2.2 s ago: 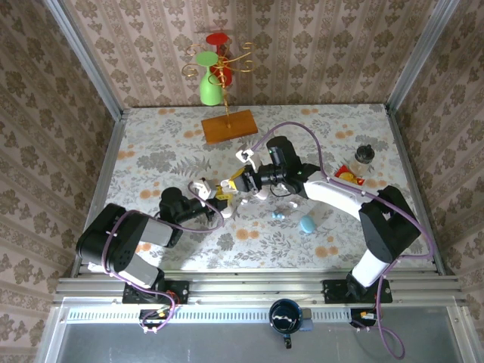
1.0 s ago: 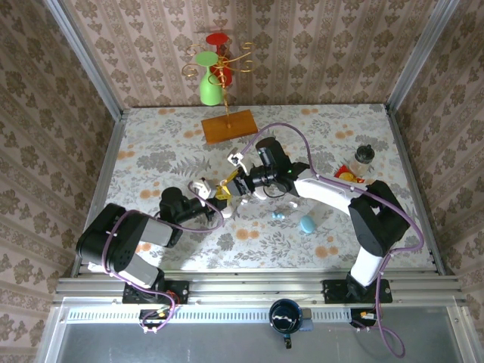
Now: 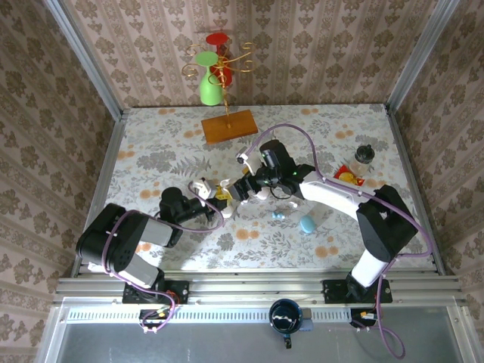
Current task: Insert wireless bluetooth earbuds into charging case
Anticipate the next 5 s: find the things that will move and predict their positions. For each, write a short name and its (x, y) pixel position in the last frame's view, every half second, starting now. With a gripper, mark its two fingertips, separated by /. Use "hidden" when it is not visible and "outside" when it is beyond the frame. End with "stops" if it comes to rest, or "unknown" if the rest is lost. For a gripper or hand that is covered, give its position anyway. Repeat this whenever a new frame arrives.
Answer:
white rounded-square charging case: (225, 185) (225, 185) (227, 187) (229, 190) (231, 192) (229, 194) (231, 191) (247, 168) (256, 161) (257, 165) (259, 166)
robot's left gripper: (229, 190)/(231, 194) (228, 189)/(231, 192) (227, 187)/(229, 191) (227, 191)/(229, 194) (230, 193)/(232, 197) (231, 195)/(232, 199) (231, 196)/(232, 200) (222, 180)/(235, 203) (212, 173)/(230, 187) (201, 171)/(222, 180) (199, 168)/(222, 178)
robot's right gripper: (228, 188)/(242, 171) (230, 185)/(245, 169) (219, 167)/(236, 158) (231, 181)/(245, 172) (247, 200)/(253, 179) (236, 198)/(234, 182) (230, 197)/(229, 192) (241, 177)/(243, 172) (256, 154)/(260, 154) (255, 161)/(259, 163) (260, 158)/(274, 159)

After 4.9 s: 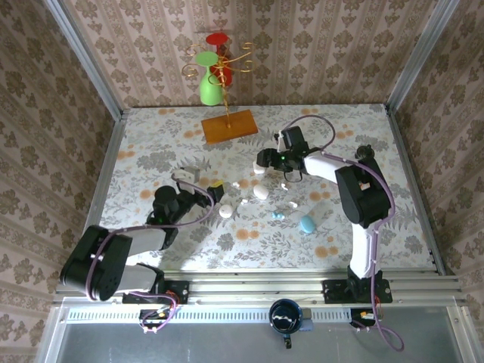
white round charging case: (226, 211) (226, 211) (226, 211) (226, 211) (225, 211) (225, 206) hidden (237, 147) (237, 147) (240, 149) hidden
robot's left gripper: (199, 170)/(221, 180) (202, 169)/(227, 179) (210, 187)/(234, 200) (212, 201)/(233, 209) (218, 207)/(234, 213) (220, 207)/(232, 210) (223, 177)/(236, 175) (229, 152)/(237, 144) (232, 147)/(237, 139) (235, 148)/(241, 140) (235, 150)/(243, 139)
robot's right gripper: (258, 159)/(271, 161) (268, 161)/(282, 161) (270, 168)/(285, 167) (276, 172)/(290, 172) (276, 170)/(290, 170) (276, 167)/(291, 166) (279, 161)/(293, 159) (262, 168)/(273, 158) (241, 159)/(250, 147) (239, 149)/(244, 143) (240, 148)/(242, 145)

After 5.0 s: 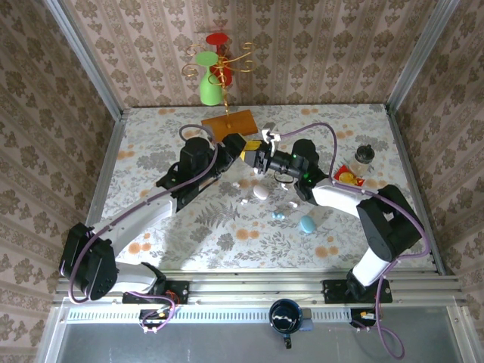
white round charging case: hidden hidden (267, 169) (266, 171) (264, 176) (262, 180) (262, 180) (262, 180) (259, 176) (253, 172) (249, 171)
robot's left gripper: (235, 150)/(244, 139) (231, 146)/(249, 136) (242, 149)/(259, 167) (258, 173)/(261, 190) (262, 178)/(263, 187) (264, 184)/(264, 189) (263, 181)/(264, 185) (261, 182)/(263, 186) (259, 180)/(260, 184) (252, 176)/(254, 180) (249, 175)/(251, 179)
robot's right gripper: (240, 148)/(242, 145) (254, 148)/(256, 146) (270, 160)/(272, 157) (270, 178)/(271, 174) (267, 180)/(267, 176) (266, 183)/(266, 179) (264, 168)/(271, 154) (278, 148)/(290, 141) (285, 169)/(298, 169) (285, 188)/(298, 189) (286, 196)/(296, 200)

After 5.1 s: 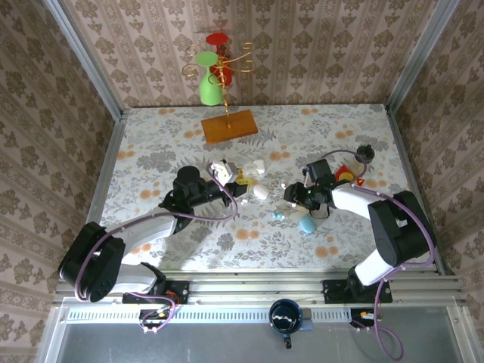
white round charging case: (249, 171) (243, 174) (236, 177) (234, 179) (234, 179) (235, 177) (236, 173) (237, 169) stops
white earbud: (284, 186) (284, 186) (284, 186) (284, 186) (285, 187) (279, 181) (268, 171) (258, 160) (248, 162) (237, 164) (237, 166)
robot's left gripper: (249, 175)/(251, 179) (236, 177)/(239, 180) (234, 180)/(237, 184) (233, 182)/(236, 185) (233, 181)/(236, 184) (234, 182)/(236, 185) (236, 176)/(238, 179) (238, 172)/(241, 175) stops
robot's right gripper: (285, 196)/(296, 200) (281, 178)/(294, 177) (278, 181)/(288, 176) (280, 185)/(287, 181) (280, 186)/(286, 183) (278, 185)/(282, 183) (267, 164)/(270, 163) (259, 156)/(260, 155) (241, 163)/(242, 161) stops

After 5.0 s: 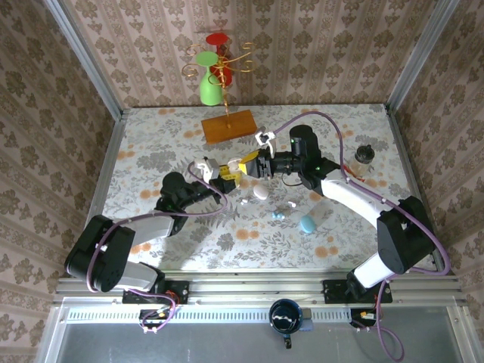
white round charging case: (235, 166) (234, 165) (232, 167) (230, 168) (229, 168) (228, 168) (227, 168) (226, 169) (225, 175) (223, 181) (223, 181)
white earbud: (237, 166) (236, 165) (234, 166) (233, 167) (232, 167) (231, 167) (230, 168) (229, 168) (227, 174) (225, 180) (225, 180)
white earbud: (292, 204) (292, 204) (292, 204) hidden hidden hidden hidden (284, 197) stops
robot's left gripper: (238, 170)/(240, 173) (235, 168)/(237, 171) (232, 170)/(234, 173) (231, 171)/(234, 174) (231, 171)/(233, 174) (231, 173)/(233, 176) (231, 173)/(233, 177) (227, 172)/(229, 175) (224, 180)/(226, 183) stops
robot's right gripper: (239, 164)/(241, 161) (247, 158)/(254, 151) (279, 171)/(290, 173) (284, 200)/(295, 204) (284, 202)/(293, 206) (284, 199)/(291, 202) (281, 189)/(288, 192) (278, 179)/(287, 181) (284, 183)/(294, 183) (279, 190)/(288, 190) (280, 194)/(288, 194)

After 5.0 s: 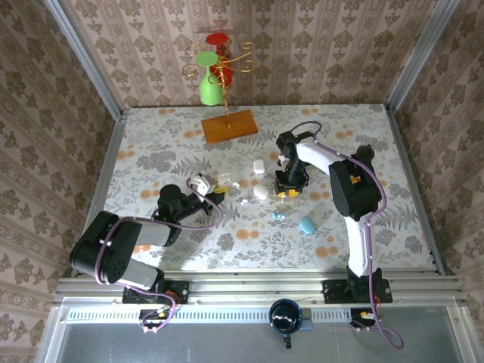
white round charging case: (223, 181) (223, 181) (226, 178) (229, 175) (232, 172) (236, 170) (240, 168) stops
white earbud: (225, 180) (225, 180) (228, 177) (231, 175) (234, 172) (238, 170) (242, 167) (243, 166) hidden hidden hidden
white earbud: (284, 197) (284, 197) (283, 189) (282, 182) (277, 176) (266, 170) (255, 165) (246, 165) (243, 166) stops
robot's left gripper: (224, 183)/(227, 186) (224, 183)/(227, 186) (223, 183)/(226, 186) (226, 176)/(228, 180) (233, 172)/(236, 175) (240, 169)/(243, 172) (241, 170)/(244, 173) stops
robot's right gripper: (280, 194)/(288, 194) (281, 195)/(287, 194) (280, 192)/(286, 192) (281, 179)/(285, 180) (283, 162)/(286, 162) (272, 159)/(276, 158) (258, 158)/(262, 156) (247, 159)/(250, 157) (243, 161)/(247, 159) stops

